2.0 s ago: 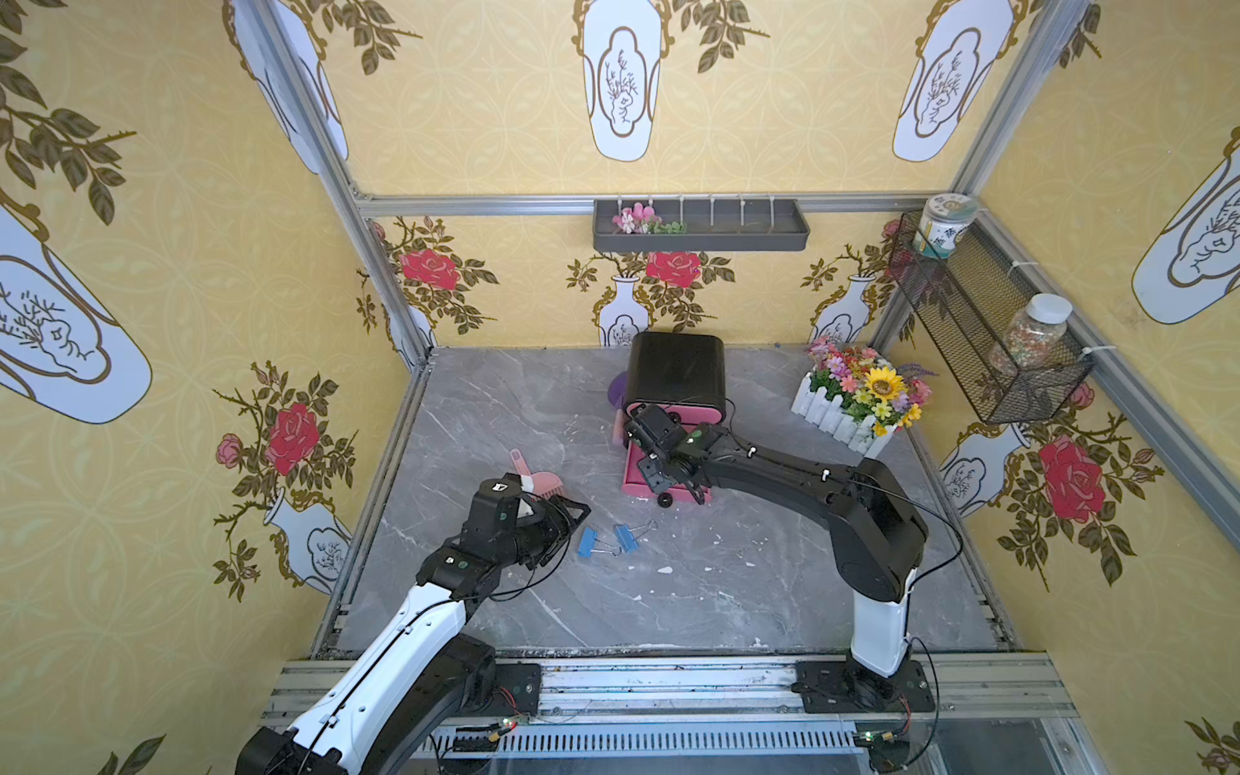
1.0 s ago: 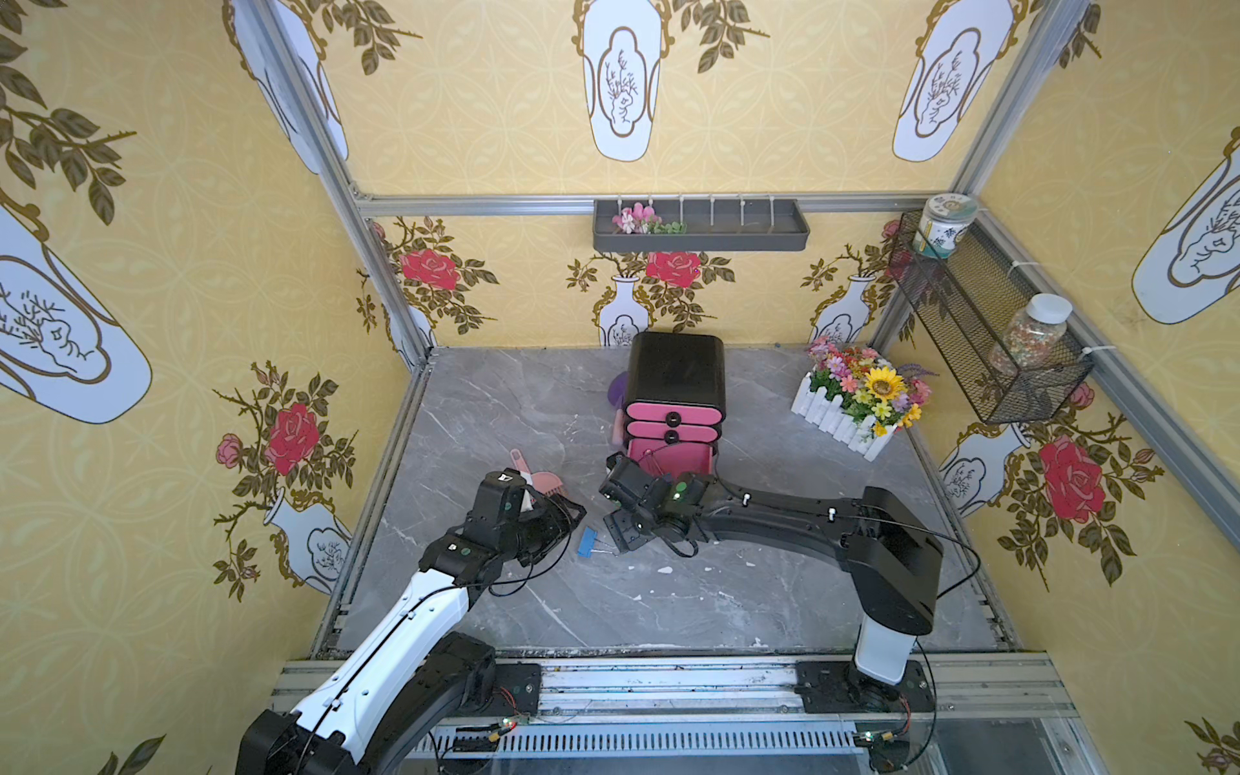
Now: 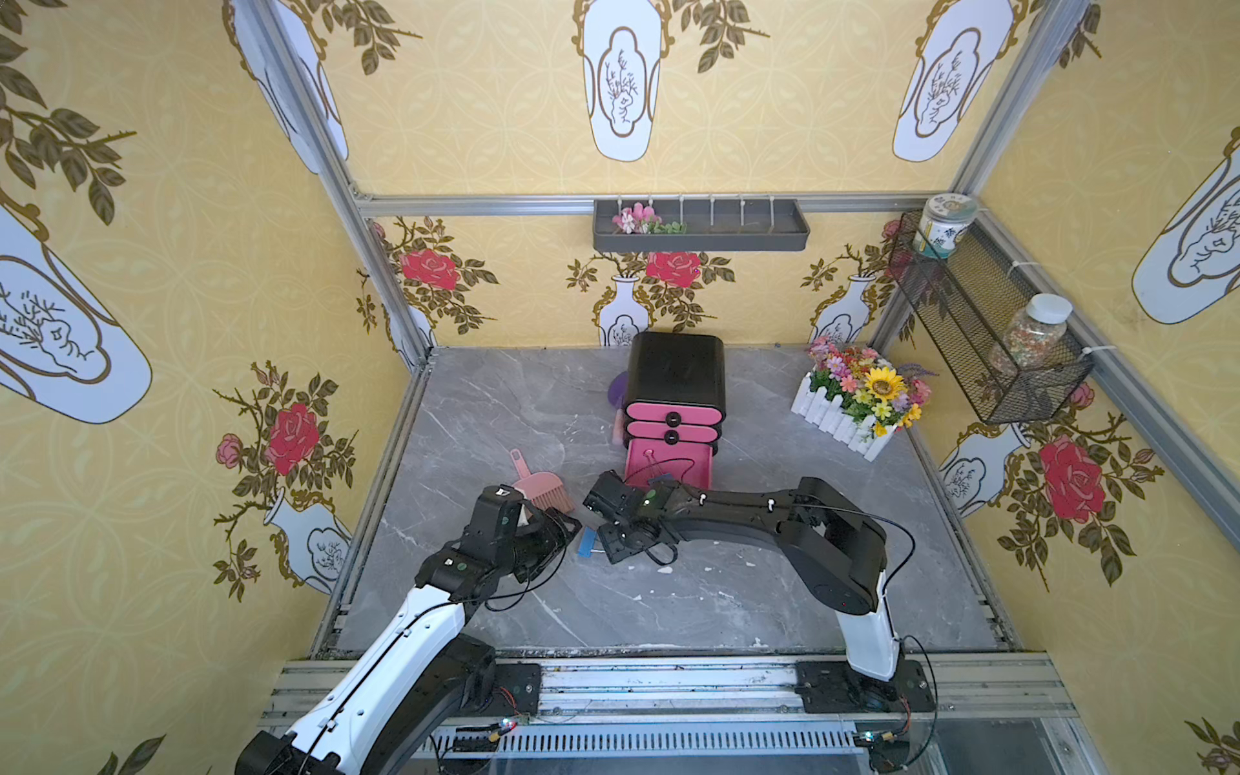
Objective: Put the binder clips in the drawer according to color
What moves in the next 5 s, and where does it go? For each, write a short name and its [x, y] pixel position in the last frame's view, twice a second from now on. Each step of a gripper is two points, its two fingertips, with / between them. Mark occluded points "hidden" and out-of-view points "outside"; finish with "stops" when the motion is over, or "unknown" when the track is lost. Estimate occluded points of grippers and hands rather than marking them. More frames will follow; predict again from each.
robot's right gripper: [610, 546]/[637, 533] [615, 538]/[635, 531] [621, 548]/[637, 541] [617, 547]/[640, 537] [616, 549]/[637, 541] [631, 550]/[642, 546] [647, 526]/[659, 522] [670, 470]/[682, 468] [665, 464]/[686, 461] [631, 486]/[666, 473] [592, 530]/[628, 508]

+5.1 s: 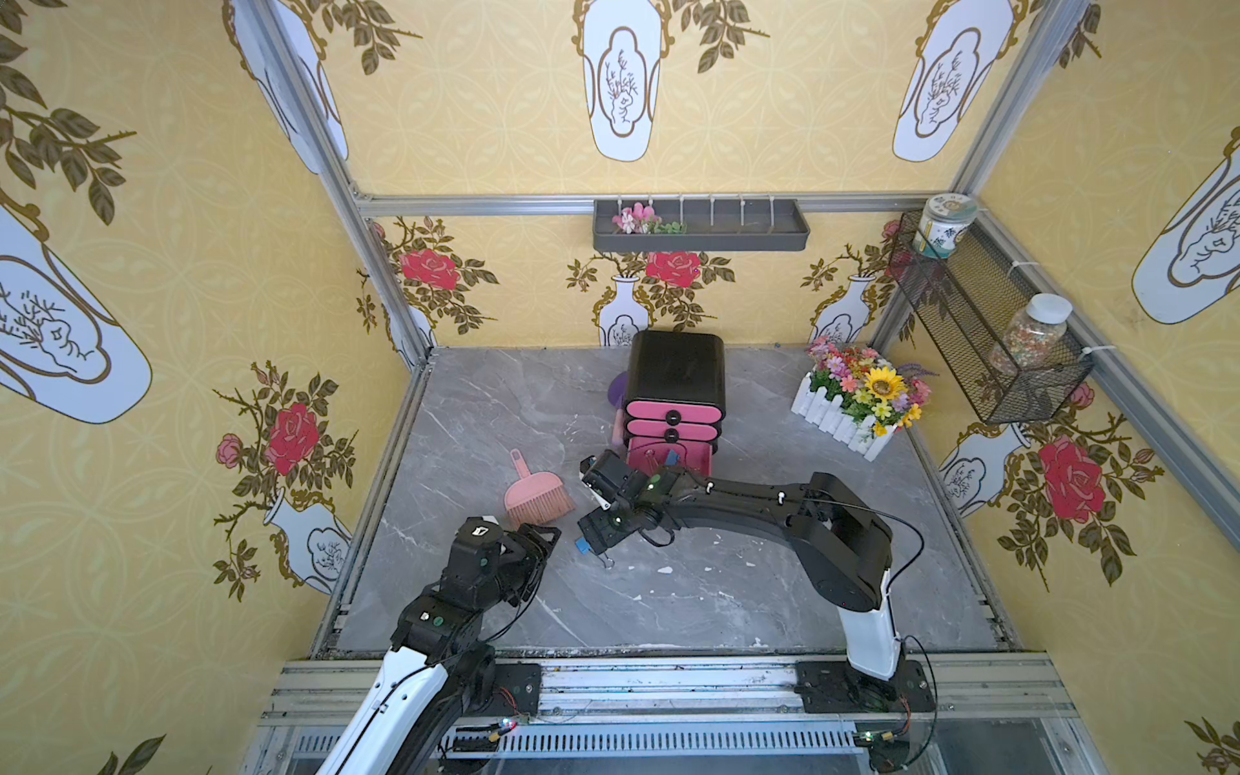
blue binder clip: [593, 546] hidden [593, 548] hidden hidden hidden hidden [645, 471] [645, 471] hidden hidden
robot's left gripper: [544, 562]/[559, 532] [526, 574]/[534, 540] [525, 578]/[535, 542] [528, 574]/[538, 539] [538, 567]/[549, 532] [545, 562]/[556, 529] [546, 560]/[557, 527] [558, 515]/[576, 487] [631, 518]/[653, 506] [652, 506]/[677, 501] [659, 500]/[678, 497]
robot's right gripper: [586, 537]/[622, 513] [569, 548]/[606, 520] [574, 546]/[599, 527] [588, 527]/[610, 512] [621, 467]/[643, 455] [630, 465]/[649, 448] [628, 470]/[658, 442] [670, 490]/[690, 485] [716, 501]/[738, 510] [729, 499]/[751, 509] [738, 500]/[760, 512]

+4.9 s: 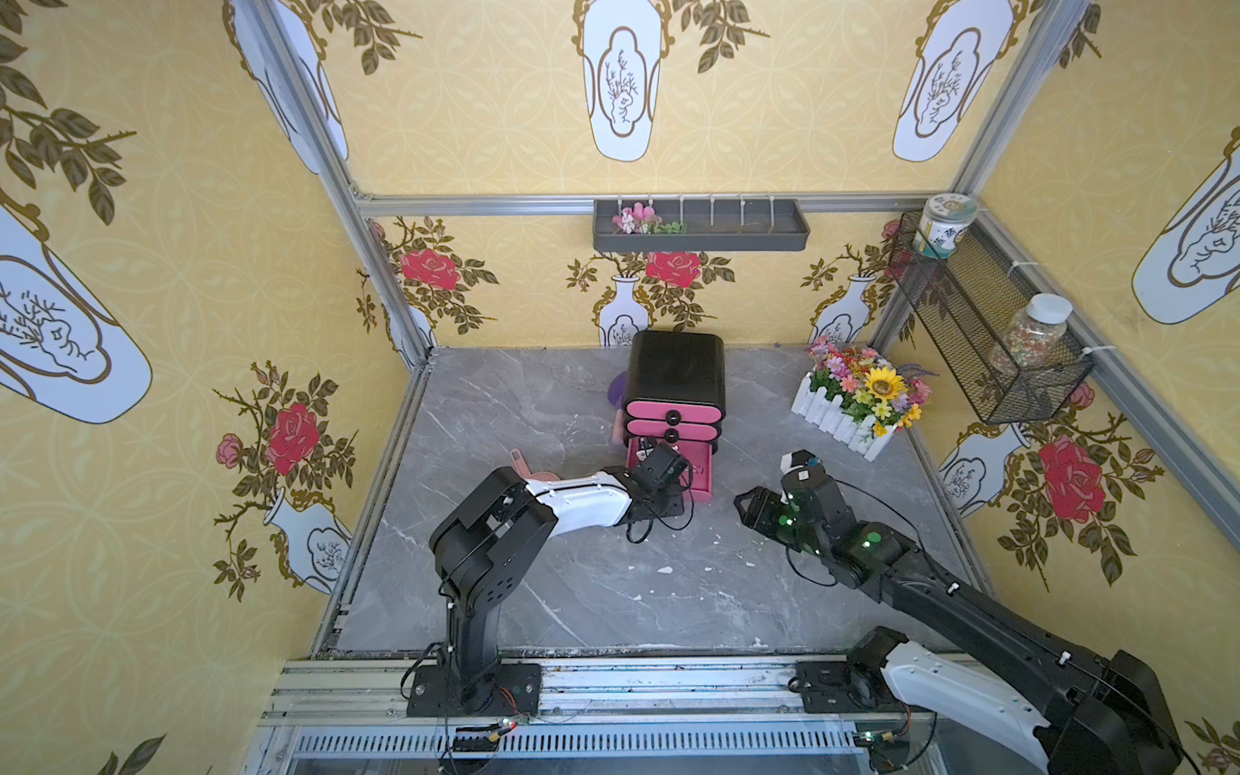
pink drawer with black knob: [668, 469] [668, 463] [668, 457] [668, 452] [665, 446] [665, 439] [669, 432] [675, 427] stops
robot's left gripper: [658, 501]/[679, 499] [659, 492]/[674, 490] [663, 483]/[678, 482] [659, 479]/[674, 477] [658, 470]/[672, 467] [655, 457]/[670, 455] [656, 447]/[671, 447] [663, 438]/[683, 439] [655, 444]/[682, 444] [605, 461]/[637, 456] [556, 495]/[588, 484]
robot's right gripper: [736, 500]/[758, 511] [739, 504]/[761, 515] [741, 503]/[762, 514] [741, 504]/[762, 515] [742, 505]/[764, 517] [743, 504]/[765, 516] [745, 506]/[767, 518] [746, 507]/[768, 519] [745, 510]/[766, 522] [722, 485]/[724, 486] [700, 455]/[700, 456]

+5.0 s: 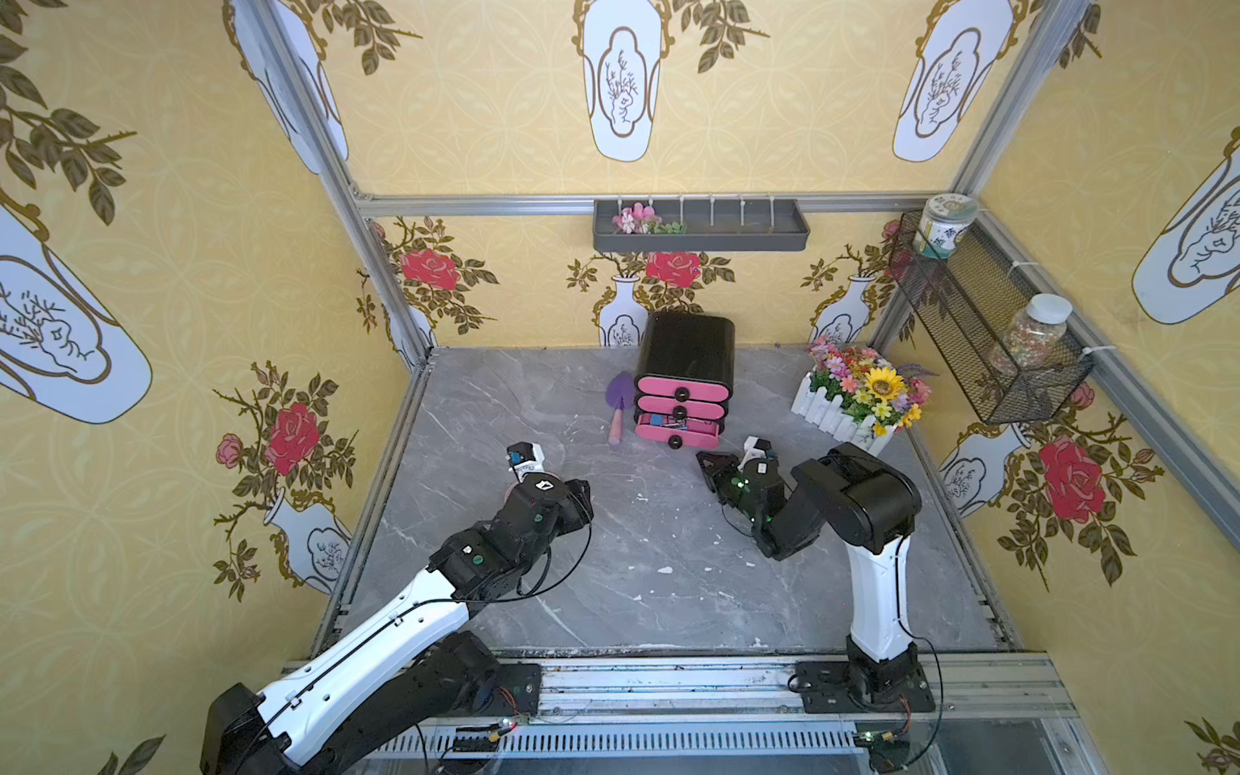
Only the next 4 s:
robot's left gripper: [555, 495]/[587, 485] [553, 500]/[585, 489] [551, 504]/[583, 493] [551, 503]/[583, 490] [518, 446]/[569, 431] [456, 459]/[509, 440] [435, 490]/[484, 469] [447, 478]/[496, 461] [447, 477]/[495, 461]
robot's right gripper: [699, 454]/[699, 455] [695, 434]/[695, 435] [691, 426]/[691, 427] [686, 451]/[687, 452] [683, 451]/[729, 454] [762, 437]/[819, 431] [818, 489]/[869, 498] [797, 461]/[844, 464] [793, 467]/[839, 469]

